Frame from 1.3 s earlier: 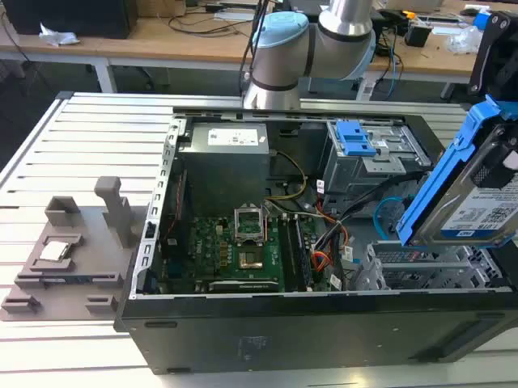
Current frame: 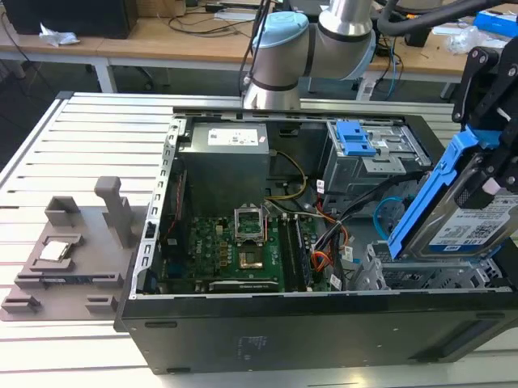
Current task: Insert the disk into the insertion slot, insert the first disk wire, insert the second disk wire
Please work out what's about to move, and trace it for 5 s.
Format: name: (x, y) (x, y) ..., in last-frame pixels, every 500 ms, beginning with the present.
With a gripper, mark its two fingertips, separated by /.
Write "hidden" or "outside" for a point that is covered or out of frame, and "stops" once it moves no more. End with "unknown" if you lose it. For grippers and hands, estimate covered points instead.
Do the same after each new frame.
hard disk in blue caddy: (474, 198) (471, 202) (467, 206) (463, 208) (460, 205) (457, 203) (455, 205) (453, 206) (452, 206) stops
gripper: (452, 176)/(467, 198) (446, 185)/(460, 207) (442, 190)/(456, 212) (439, 190)/(453, 212) (434, 184)/(447, 205) (433, 185)/(446, 206) (430, 190)/(443, 210) (429, 189)/(442, 210) (427, 185)/(440, 205) (426, 189)/(438, 209) (425, 191)/(437, 211)

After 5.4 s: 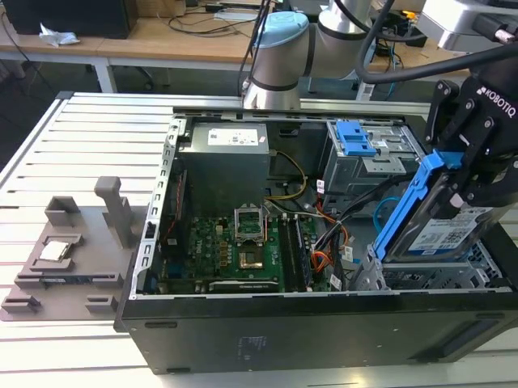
hard disk in blue caddy: (449, 209) (448, 211) (446, 212) (445, 214) (444, 215) (444, 217) (434, 231) (424, 245) (414, 258) (405, 272) (405, 272)
gripper: (425, 192)/(437, 212) (423, 194)/(435, 214) (422, 195)/(434, 215) (422, 196)/(434, 216) (421, 197)/(433, 217) (420, 199)/(432, 219) (418, 201)/(430, 221) (417, 204)/(428, 224) (416, 204)/(428, 224) (415, 201)/(430, 228) (418, 208)/(425, 221)

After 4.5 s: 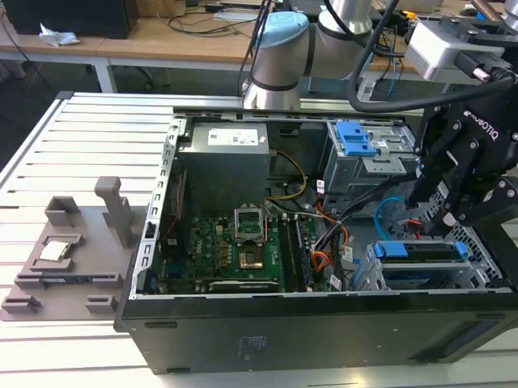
gripper: (415, 201)/(430, 228) (418, 208)/(425, 221) (421, 214)/(422, 215) (421, 214)/(422, 215) (429, 216)/(429, 216) (436, 207)/(437, 207) (433, 213)/(433, 214) (433, 215)/(433, 215) (429, 208)/(438, 223) (424, 212)/(434, 230) (421, 217)/(430, 235)

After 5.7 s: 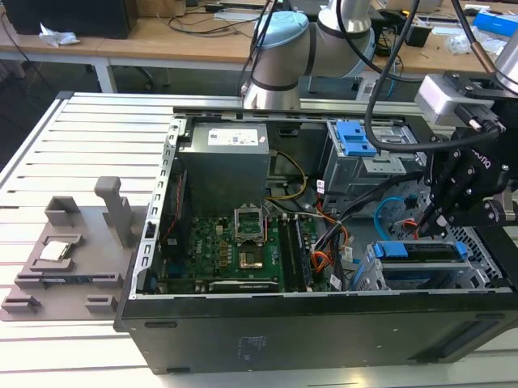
gripper: (424, 224)/(427, 229) (424, 224)/(427, 229) (428, 229)/(430, 233) (433, 232)/(435, 236) (432, 234)/(434, 239) (433, 236)/(435, 240) (433, 238)/(435, 242) (433, 239)/(436, 244) (433, 236)/(438, 246) (446, 221)/(450, 227) (456, 210)/(457, 211)

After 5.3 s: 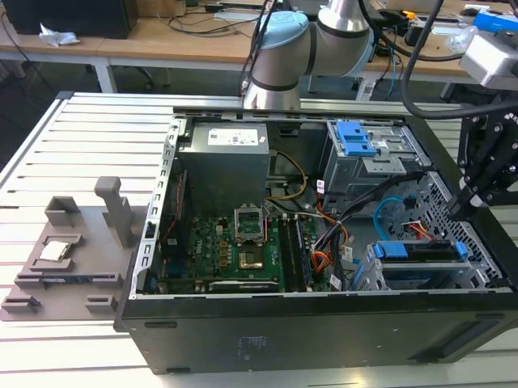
gripper: (457, 210)/(457, 211) (457, 210)/(457, 210) (456, 208)/(458, 212) (450, 199)/(462, 216) (442, 195)/(454, 213) (436, 193)/(447, 211) (428, 192)/(439, 209) (426, 191)/(439, 208) (417, 186)/(429, 202) (410, 188)/(423, 204) (404, 192)/(418, 207)

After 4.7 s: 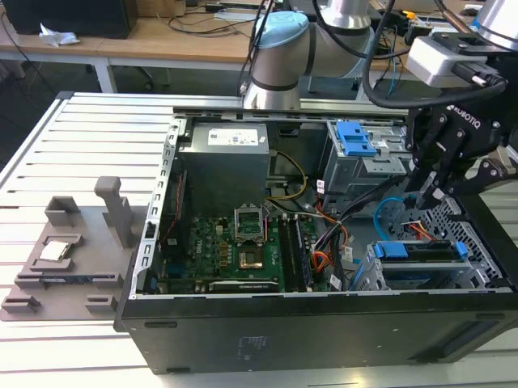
blue SATA data cable: (384, 213) (384, 213) (384, 213) (384, 213) (385, 214) (386, 218) (387, 220) (388, 222) (388, 222) (391, 222) (398, 222)
gripper: (407, 190)/(420, 205) (403, 194)/(416, 209) (400, 196)/(414, 211) (404, 200)/(410, 207) (405, 202)/(408, 206) (409, 210)/(412, 213) (414, 221)/(418, 225) (414, 221)/(417, 225) (413, 221)/(416, 225) (414, 221)/(417, 225) (430, 221)/(433, 225)

